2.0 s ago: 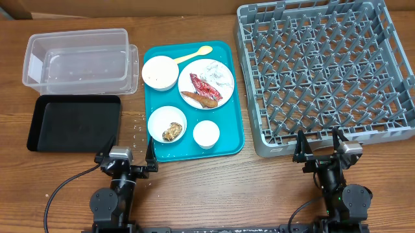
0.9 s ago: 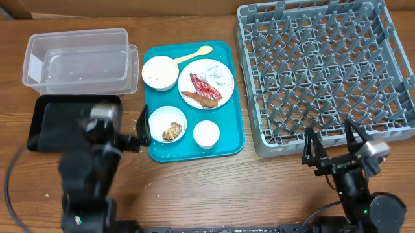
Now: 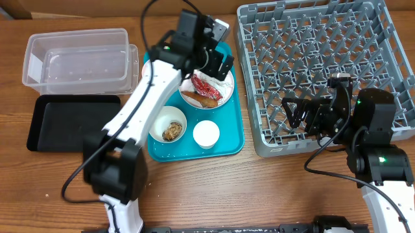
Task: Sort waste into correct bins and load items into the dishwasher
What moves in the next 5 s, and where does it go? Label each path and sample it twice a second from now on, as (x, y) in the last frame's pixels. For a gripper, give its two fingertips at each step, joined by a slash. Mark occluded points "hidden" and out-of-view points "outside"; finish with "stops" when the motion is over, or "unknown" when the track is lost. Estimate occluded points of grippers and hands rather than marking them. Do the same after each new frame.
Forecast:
crumpled white napkin: (217, 75) hidden hidden (115, 45) (112, 52) (107, 63) (104, 69) stops
red wrapper: (206, 87) (206, 87) (207, 88) (208, 89) (208, 89) (208, 89) (208, 91) (206, 95) (207, 96) (210, 93) (205, 81)
robot's left gripper: (204, 50)/(231, 64) (195, 84)/(222, 86) (207, 81)/(207, 81) (155, 24)/(155, 24) (87, 54)/(115, 43) (148, 50)/(179, 50) (196, 75)/(221, 79) (202, 82)/(212, 83) (186, 89)/(204, 90) (199, 87)/(199, 87) (197, 70)/(197, 70)
robot's right gripper: (283, 101)/(310, 101) (282, 106)/(308, 106) (282, 106)/(308, 106) (282, 106)/(308, 106) (281, 106)/(307, 107) stops

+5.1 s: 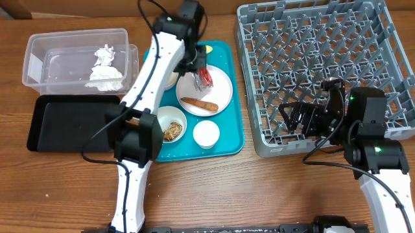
red wrapper: (203, 78) (112, 60) (80, 64) (77, 62) stops
carrot: (200, 104) (200, 104) (200, 104) (200, 104) (200, 103) (200, 99) (179, 83) (129, 85) (87, 120) (86, 132) (85, 130)
robot's left gripper: (192, 69)/(193, 69) (84, 47)/(85, 47) (87, 52)/(112, 42) (165, 74)/(191, 77) (196, 95)/(212, 108) (200, 98)/(203, 102) (201, 74)/(203, 75) (127, 80)/(130, 80) (71, 129)/(73, 127) (81, 137)/(98, 115) (134, 99)/(154, 94)

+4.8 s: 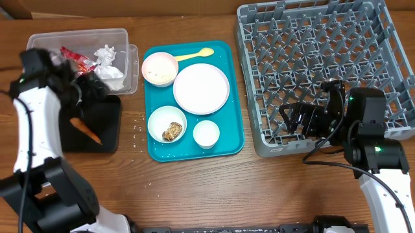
carrot: (85, 130) (85, 130) (85, 130) (85, 130) (85, 130) (85, 130) (81, 135) stops
white bowl: (167, 124) (168, 120) (168, 116) (161, 100) (122, 103) (83, 109) (109, 80) hidden (198, 76) stops
brown food scrap: (172, 131) (171, 127) (170, 123) (158, 106) hidden hidden (77, 144) stops
robot's left gripper: (92, 103)/(114, 89) (173, 103)/(191, 105) (184, 120)/(190, 120) (183, 105)/(183, 105) (112, 88)/(113, 88) (81, 106)/(81, 106) (87, 89)/(87, 88) (203, 65)/(203, 65) (205, 87)/(207, 88) (155, 59)/(176, 63) (163, 78)/(178, 80)

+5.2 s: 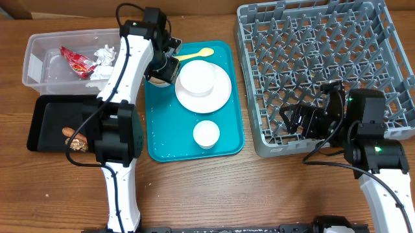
pink bowl: (160, 69) (160, 69) (162, 69) (156, 57) (134, 53) (111, 80) (96, 112) (92, 104) (79, 104) (75, 104) (130, 77)
white rice: (160, 74) (160, 74) hidden (156, 63) (132, 59) (107, 87) (92, 120) (91, 120) (87, 127) stops
robot's left gripper: (161, 75)/(175, 80) (164, 75)/(173, 81) (170, 81)/(172, 82) (171, 72)/(171, 72) (155, 50)/(155, 50) (117, 88)/(117, 88) (107, 109)/(107, 109) (90, 102)/(90, 102) (69, 102)/(69, 102) (66, 100)/(66, 100) (134, 73)/(134, 73)

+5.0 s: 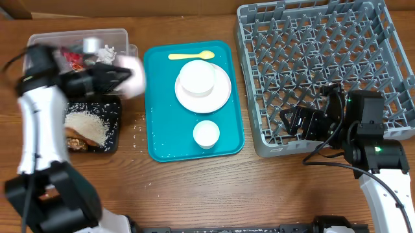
white bowl: (197, 78) (197, 78) (197, 78) (197, 78) (197, 78) (196, 78) (193, 75) hidden (283, 12) (276, 19) (264, 31)
pink bowl: (130, 77) (168, 118) stops
robot's left gripper: (134, 73)/(134, 73) (187, 123)/(187, 123) (176, 119)/(190, 124) (146, 71)/(168, 72) (127, 70)/(152, 66) (126, 70)/(153, 66) stops
robot's right gripper: (281, 114)/(308, 117) (281, 113)/(308, 116) (278, 107)/(301, 109) (224, 62)/(250, 63) (209, 74)/(223, 77) (209, 81)/(216, 83) (215, 78)/(215, 78) (268, 9)/(268, 9) (294, 7)/(295, 7) (289, 17)/(289, 17) (265, 33)/(276, 27)

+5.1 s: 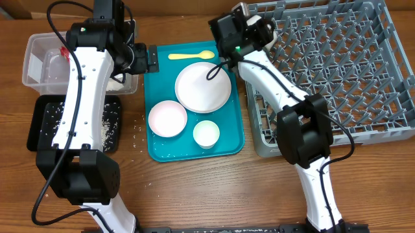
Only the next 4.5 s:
white bowl: (262, 34) (259, 45) (259, 45) (259, 45) (259, 45) hidden (259, 45) stops
pink bowl: (168, 118) (168, 118) (167, 118) (166, 118) (186, 89) (279, 38) (295, 56) (281, 73) (268, 83) (267, 83)
robot's right gripper: (259, 35)/(273, 27) (216, 56)/(240, 44) (177, 106)/(192, 101) (183, 112)/(188, 111) (193, 98)/(193, 98) (307, 38)/(307, 38) (303, 64)/(303, 64) (284, 72)/(284, 72) (248, 83)/(267, 77) (206, 90)/(222, 90)

